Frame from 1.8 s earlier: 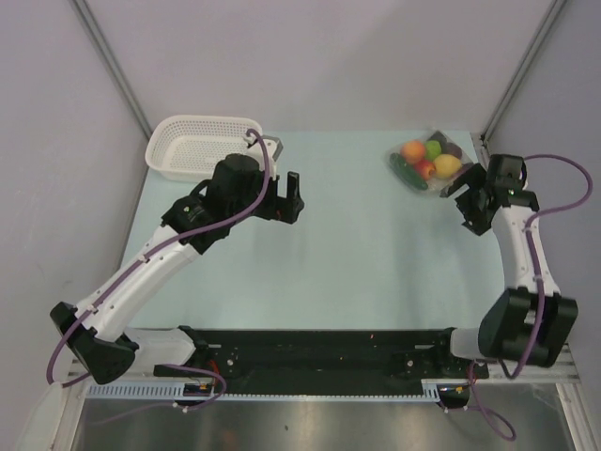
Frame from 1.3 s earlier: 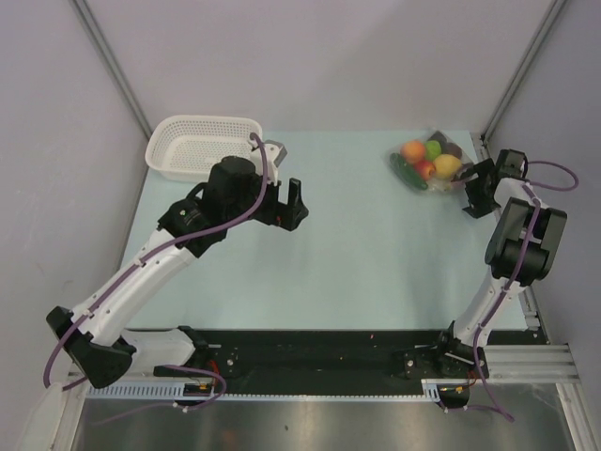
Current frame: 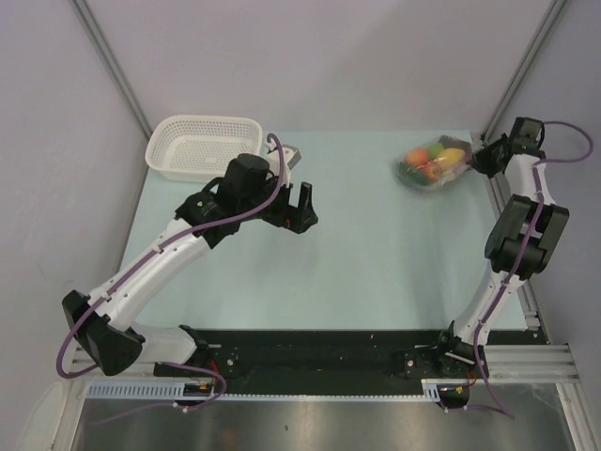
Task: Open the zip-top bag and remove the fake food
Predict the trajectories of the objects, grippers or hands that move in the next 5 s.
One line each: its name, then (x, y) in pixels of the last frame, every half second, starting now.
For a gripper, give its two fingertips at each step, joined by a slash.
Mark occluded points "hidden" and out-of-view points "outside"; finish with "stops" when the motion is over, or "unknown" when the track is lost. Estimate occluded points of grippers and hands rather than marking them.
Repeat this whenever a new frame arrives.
clear polka-dot zip-top bag of fake food: (434, 163) (449, 180) (421, 176) (412, 169) (397, 166) (397, 166) (397, 166) (399, 168) (407, 173) (406, 187) (404, 197)
dark red fake apple: (460, 148) hidden hidden hidden (406, 148) (406, 148) (405, 147) (403, 147) (397, 154) (387, 177) (384, 190)
blackish round fake fruit: (446, 144) hidden hidden hidden (425, 154) (425, 154) (424, 154) (422, 153) (418, 148) (406, 161) (401, 172)
robot's left gripper: (287, 206)/(316, 218) (293, 214)/(321, 224) (291, 220)/(319, 230) (293, 218)/(320, 227) (292, 217)/(320, 225) (295, 222)/(323, 229) (296, 223)/(324, 229) (309, 200)/(337, 207) (356, 143)/(379, 154) (388, 122)/(405, 128) (403, 141)/(412, 145)
robot's right gripper: (470, 163)/(470, 163) (444, 138)/(444, 138) (390, 142)/(415, 155) (386, 123)/(406, 138) (444, 137)/(455, 161) (431, 145)/(435, 168) (433, 147)/(433, 159) (433, 149)/(433, 149) (433, 127)/(433, 127) (409, 150)/(409, 150) (407, 153)/(407, 153)

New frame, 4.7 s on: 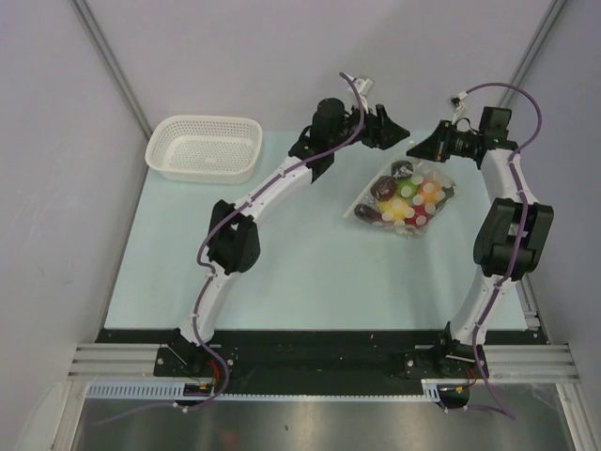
robot's left gripper: (394, 128)/(409, 133) (405, 141)/(411, 145) (403, 142)/(412, 150) (411, 148)/(415, 152) (414, 148)/(414, 148) (408, 152)/(408, 152) (405, 146)/(413, 153) (409, 144)/(416, 150) (414, 141)/(414, 141) (414, 144)/(414, 144) (409, 145)/(413, 148)

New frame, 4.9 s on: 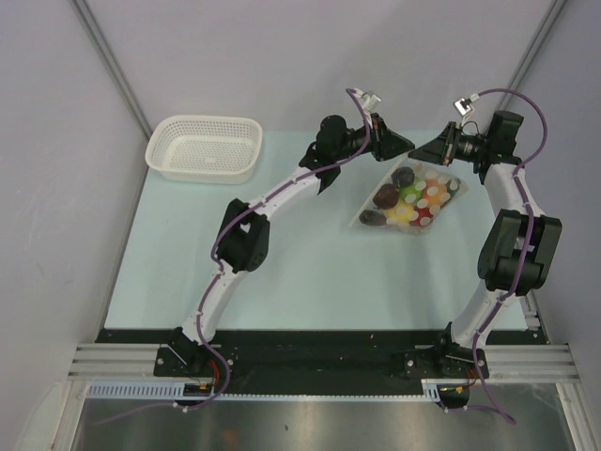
clear polka-dot zip-top bag of fake food: (409, 195) (409, 195) (407, 194) (413, 189) (420, 190) (425, 197) (429, 201) (428, 201) (426, 201) (424, 201) (417, 199)
dark red fake apple: (386, 196) (385, 194) (385, 193) (396, 187) (408, 188) (415, 189) (419, 193) (417, 193) (416, 194) (413, 195) (402, 196)
blackish round fake fruit: (403, 178) (403, 175) (402, 173) (414, 166) (420, 166) (425, 170) (430, 176) (432, 179) (433, 183) (431, 184) (421, 180)
robot's left gripper: (411, 144)/(413, 146) (409, 147)/(412, 149) (411, 146)/(411, 146) (395, 170)/(395, 170) (382, 218)/(382, 218) (403, 215)/(403, 215) (411, 219)/(411, 219) (409, 220)/(409, 220) (409, 218)/(409, 218) (397, 212)/(408, 214) (391, 181)/(406, 183)
robot's right gripper: (409, 154)/(409, 154) (409, 152)/(409, 152) (410, 151)/(410, 151) (424, 142)/(424, 142) (430, 143)/(430, 143) (435, 152)/(454, 171) (427, 168)/(445, 179) (431, 191)/(431, 191) (435, 197)/(439, 199) (425, 193)/(425, 193) (418, 187)/(418, 187)

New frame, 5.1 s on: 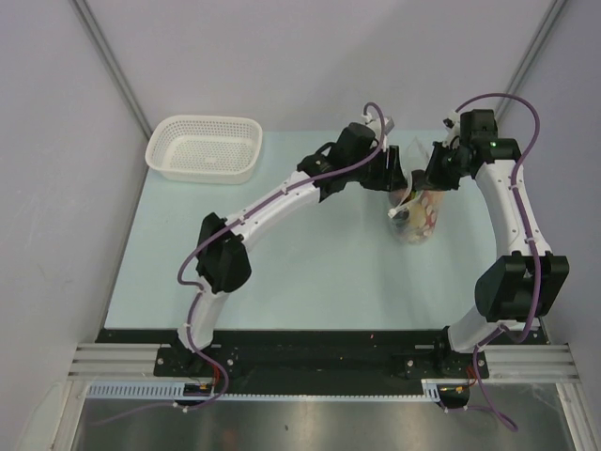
clear polka-dot zip-top bag of fake food: (416, 199) (410, 204) (399, 212) (396, 212) (390, 207) (390, 209) (390, 210) (389, 214) (391, 216) (392, 217) (387, 215)
dark red fake apple: (400, 196) (388, 203) (377, 210) (375, 211) (376, 215) (377, 216) (377, 216) (375, 218) (371, 226) (369, 225) (373, 202)
blackish round fake fruit: (420, 179) (405, 179) (391, 189) (389, 189) (381, 193) (380, 194) (380, 195) hidden hidden hidden (374, 200)
robot's left gripper: (391, 183)/(407, 185) (387, 197)/(403, 200) (367, 186)/(393, 190) (369, 191)/(369, 191) (368, 201)/(368, 201) (365, 187)/(369, 189) (381, 198)/(394, 204) (359, 207)/(385, 221) (360, 223)/(382, 236) (366, 226)/(375, 232) (367, 178)/(382, 186)
robot's right gripper: (418, 187)/(418, 187) (412, 189)/(412, 189) (401, 193)/(401, 193) (402, 198)/(402, 198) (407, 202)/(407, 202) (404, 202)/(404, 202) (402, 203)/(402, 203) (402, 203)/(402, 203) (398, 206)/(398, 206) (396, 209)/(396, 209) (401, 208)/(401, 208)

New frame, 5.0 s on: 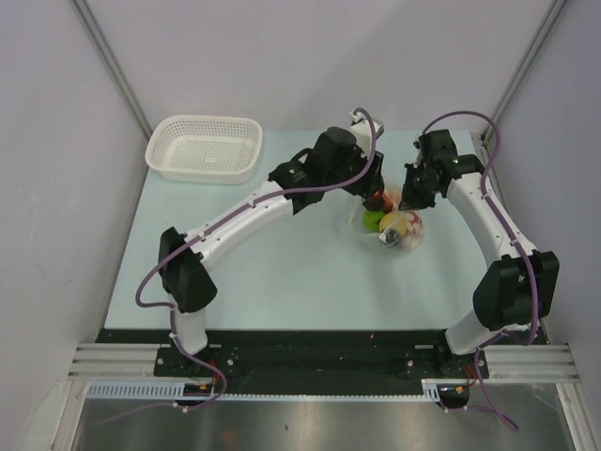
clear polka-dot zip-top bag of fake food: (387, 215) (387, 215) (387, 215) (387, 215) (387, 215) (387, 215) (387, 215) (391, 215) (394, 217) (396, 215) (400, 212)
dark red fake apple: (374, 201) (265, 123) (237, 150) (237, 161) stops
blackish round fake fruit: (374, 200) (374, 200) (374, 200) (374, 200) (374, 200) (374, 200) (374, 200) (379, 198) (385, 196) (386, 193) (372, 183)
robot's left gripper: (364, 175)/(380, 183) (253, 118)/(269, 114) (228, 147)/(242, 140) (226, 162)/(244, 153) (234, 145)/(247, 139) (374, 192)/(376, 192) (366, 206)/(379, 203) (367, 207)/(387, 199) (374, 199)/(395, 191) (386, 194)/(389, 194) (380, 185)/(383, 185)

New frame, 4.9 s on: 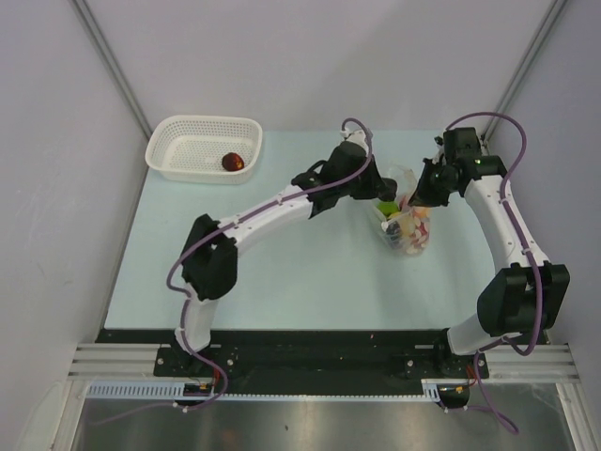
clear polka-dot zip-top bag of fake food: (400, 212) (399, 212) (399, 212) (399, 212) (397, 213) (396, 215) (395, 221) (396, 231) (396, 236) stops
dark red fake apple: (233, 162) (233, 162) (233, 162) (222, 164) (217, 164) stops
blackish round fake fruit: (387, 189) (293, 148) (237, 142) (236, 149) (234, 159) stops
robot's left gripper: (382, 188)/(384, 188) (289, 138)/(292, 136) (231, 141)/(234, 138) (221, 162)/(237, 147) (264, 157)/(278, 151) (375, 200)/(382, 201) (379, 218)/(390, 220) (368, 264)/(387, 266) (375, 251)/(395, 246) (381, 263)/(396, 256) (384, 272)/(402, 263)
robot's right gripper: (410, 203)/(410, 203) (411, 205)/(411, 205) (410, 205)/(410, 205) (409, 206)/(409, 206) (406, 206)/(406, 206) (405, 205)/(405, 205) (397, 212)/(397, 212) (398, 231)/(398, 231) (395, 233)/(395, 233) (390, 231)/(390, 231) (394, 234)/(394, 234)

